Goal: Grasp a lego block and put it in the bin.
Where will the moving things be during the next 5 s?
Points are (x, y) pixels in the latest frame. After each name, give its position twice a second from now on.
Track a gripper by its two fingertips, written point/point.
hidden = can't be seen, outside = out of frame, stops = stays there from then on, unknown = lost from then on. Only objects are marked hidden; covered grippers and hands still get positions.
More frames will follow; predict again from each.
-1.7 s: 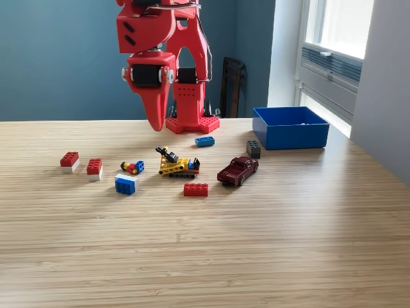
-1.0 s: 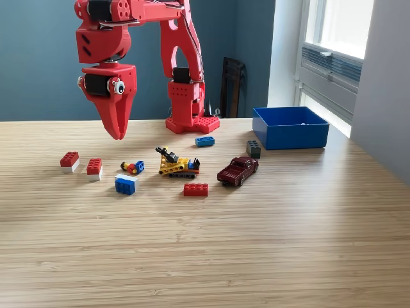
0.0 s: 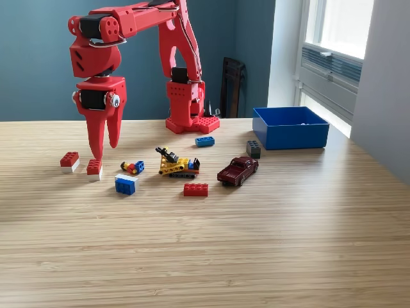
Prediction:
red and white lego block: (95, 169) (95, 169) (95, 169) (95, 170) (95, 170) (96, 171) (99, 170) (103, 169) (119, 158) (174, 122) (256, 105)
gripper: (114, 151)/(102, 159) (102, 157)/(89, 165) (99, 160)/(85, 168) (100, 166)/(86, 175) (100, 170)/(87, 178) (97, 170)/(88, 175) (101, 172)/(89, 177) (101, 171)/(96, 173) (115, 161)/(110, 164) (173, 122)/(172, 124) (259, 107)/(263, 109)

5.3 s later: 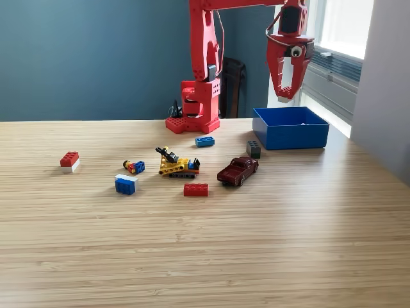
red and white lego block: (285, 94) (288, 110) hidden hidden hidden hidden hidden hidden hidden hidden hidden
gripper: (281, 98)/(286, 99) (284, 111)/(289, 113) (289, 108)/(306, 114) (262, 122)/(262, 122) (215, 130)/(215, 130) (214, 130)/(214, 130) (204, 135)/(204, 135) (208, 150)/(211, 156) (209, 172)/(213, 181) (203, 191)/(203, 200) (197, 193)/(196, 196)

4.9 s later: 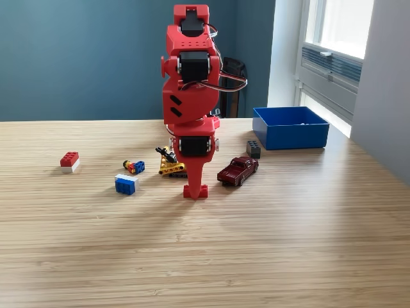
red lego brick: (195, 191) (196, 185) (233, 132) (280, 110) hidden hidden hidden hidden hidden hidden hidden
gripper: (197, 193)/(196, 196) (196, 187)/(196, 191) (225, 133)/(226, 135) (283, 112)/(287, 114) (289, 105)/(294, 106) (287, 107)/(300, 111) (269, 116)/(270, 116) (247, 120)/(248, 121) (249, 123)/(250, 124) (224, 132)/(225, 133) (150, 148)/(150, 148)

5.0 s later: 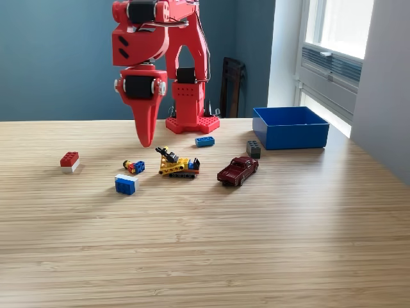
blue and white lego block: (126, 184) (126, 184) (126, 184) (130, 181) (144, 171) (177, 146) (253, 119) (288, 108) (291, 104) hidden hidden
gripper: (150, 148)/(150, 148) (139, 158)/(128, 163) (141, 181)/(130, 190) (133, 186)/(128, 191) (136, 179)/(131, 184) (182, 151)/(180, 154) (262, 122)/(267, 124) (287, 108)/(294, 110) (288, 107)/(304, 111) (286, 110)/(287, 110) (238, 127)/(238, 127)

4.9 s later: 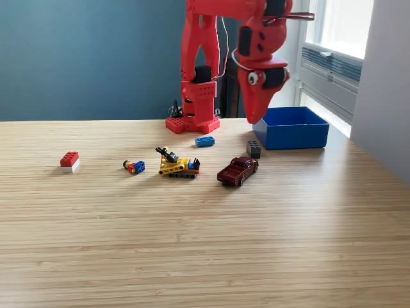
gripper: (252, 124)/(252, 124) (214, 132)/(214, 132) (216, 135)/(216, 135) (215, 140)/(215, 140) (248, 140)/(248, 140) (253, 140)/(255, 141) (256, 139)/(259, 140) (261, 140)/(264, 141) (259, 144)/(268, 156) (255, 144)/(264, 157) (244, 146)/(251, 159)

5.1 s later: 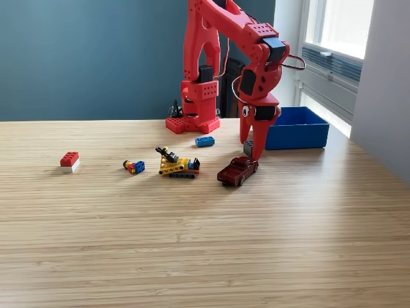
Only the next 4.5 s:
dark gray lego block: (251, 150) (252, 146) (282, 97) (283, 104) (285, 110) (285, 122) (285, 126) stops
gripper: (244, 146)/(251, 160) (249, 148)/(254, 155) (278, 103)/(287, 106) (291, 94)/(303, 97) (281, 109)/(292, 114) (278, 116)/(295, 125) (288, 110)/(291, 112) (258, 124)/(258, 124) (232, 126)/(232, 126) (230, 126)/(230, 126)

